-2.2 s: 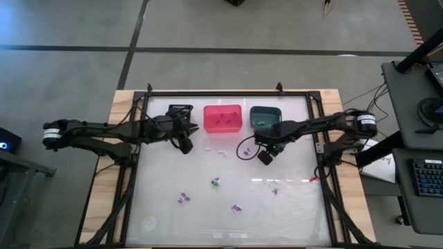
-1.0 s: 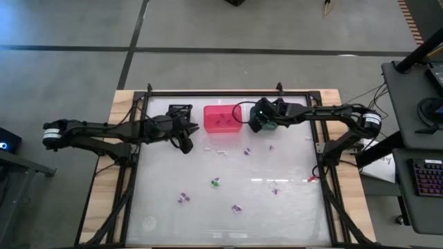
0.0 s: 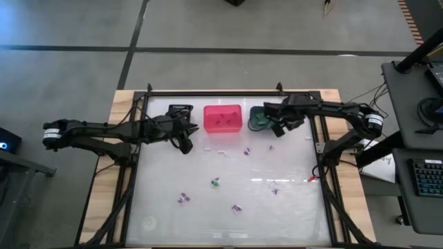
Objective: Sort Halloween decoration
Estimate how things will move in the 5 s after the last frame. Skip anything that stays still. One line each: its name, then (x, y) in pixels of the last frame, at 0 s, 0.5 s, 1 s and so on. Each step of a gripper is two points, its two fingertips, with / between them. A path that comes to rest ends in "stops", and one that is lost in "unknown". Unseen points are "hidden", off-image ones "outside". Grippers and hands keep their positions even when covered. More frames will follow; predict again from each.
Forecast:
robot's right gripper: (294, 125)/(294, 125) (309, 134)/(309, 134) (309, 135)/(309, 135) (307, 138)/(307, 138) (310, 139)/(310, 139) (313, 140)/(313, 140) (305, 141)/(305, 141) (299, 143)/(299, 143) (308, 143)/(309, 140) (308, 146)/(310, 142) (303, 145)/(305, 141)

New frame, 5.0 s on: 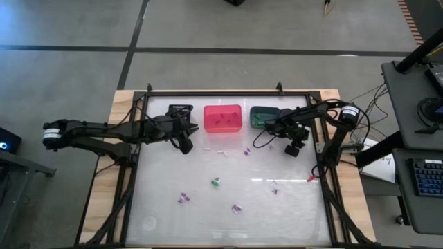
small white bone decoration: (271, 147) (270, 147) hidden hidden (225, 107) (199, 104) (190, 107) (180, 111) (175, 115) (179, 121) (179, 121)
robot's left gripper: (198, 126)/(198, 128) (198, 126)/(198, 128) (198, 126)/(198, 128) (199, 124)/(200, 126) (193, 125)/(194, 127) (184, 142)/(184, 144) (181, 145)/(181, 147) (183, 143)/(183, 146) (183, 143)/(183, 145) (184, 146)/(184, 148) (197, 151)/(197, 153)
robot's right gripper: (303, 145)/(305, 141) (303, 144)/(303, 144) (298, 142)/(298, 142) (263, 127)/(263, 127) (226, 107)/(226, 107) (201, 103)/(201, 103) (189, 107)/(189, 107) (187, 110)/(187, 110) (184, 118)/(185, 116) (189, 121)/(190, 116) (217, 136)/(217, 130)

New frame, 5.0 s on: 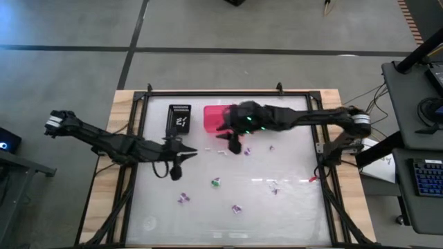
robot's left gripper: (197, 151)/(197, 153) (207, 153)/(207, 155) (209, 148)/(210, 150) (207, 147)/(208, 151) (207, 150)/(207, 150) (201, 145)/(201, 145) (178, 118)/(178, 118) (176, 115)/(177, 116) (177, 115)/(179, 117) (193, 121)/(196, 124) (196, 126)/(198, 129)
robot's right gripper: (217, 136)/(217, 130) (235, 145)/(236, 139) (236, 148)/(237, 142) (236, 148)/(237, 142) (236, 148)/(237, 142) (236, 147)/(237, 142) (235, 147)/(236, 142) (235, 147)/(237, 142) (237, 148)/(239, 143) (245, 145)/(248, 142) (245, 151)/(248, 147)

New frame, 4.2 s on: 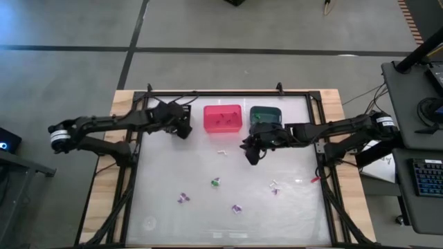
robot's left gripper: (183, 117)/(185, 119) (196, 125)/(198, 128) (196, 126)/(198, 129) (195, 126)/(197, 129) (195, 126)/(197, 129) (195, 126)/(197, 129) (195, 126)/(197, 129) (196, 129)/(198, 132) (197, 135)/(199, 138) (201, 139)/(203, 143) (212, 151)/(212, 155)
robot's right gripper: (240, 146)/(242, 142) (246, 148)/(249, 145) (246, 151)/(248, 148) (246, 153)/(247, 151) (244, 154)/(245, 152) (244, 155)/(245, 154) (238, 153)/(238, 153) (224, 128)/(224, 128) (231, 112)/(232, 111) (230, 116)/(233, 112) (233, 128)/(236, 124)

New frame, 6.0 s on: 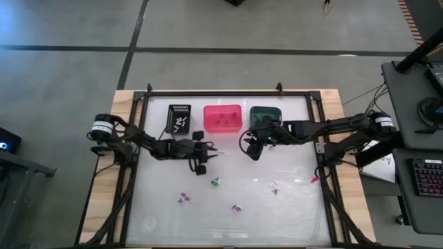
robot's left gripper: (217, 150)/(218, 154) (219, 149)/(219, 153) (220, 150)/(220, 154) (218, 152)/(218, 152) (213, 147)/(213, 147) (184, 121)/(184, 121) (178, 115)/(179, 117) (181, 118)/(184, 120) (187, 124)/(189, 126) stops
robot's right gripper: (244, 140)/(246, 135) (243, 139)/(245, 135) (243, 139)/(245, 135) (243, 139)/(245, 135) (243, 140)/(245, 135) (243, 139)/(245, 135) (243, 139)/(245, 135) (242, 146)/(244, 142) (247, 152)/(250, 149) stops

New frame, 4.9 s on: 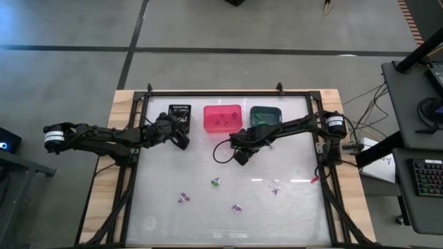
robot's right gripper: (247, 151)/(250, 148) (248, 150)/(250, 148) (247, 148)/(247, 148) (243, 146)/(243, 146) (239, 145)/(242, 142) (239, 148)/(243, 143) (240, 146)/(240, 145) (237, 142)/(237, 142) (227, 126)/(227, 126) (227, 117)/(229, 115) (235, 138)/(237, 134)

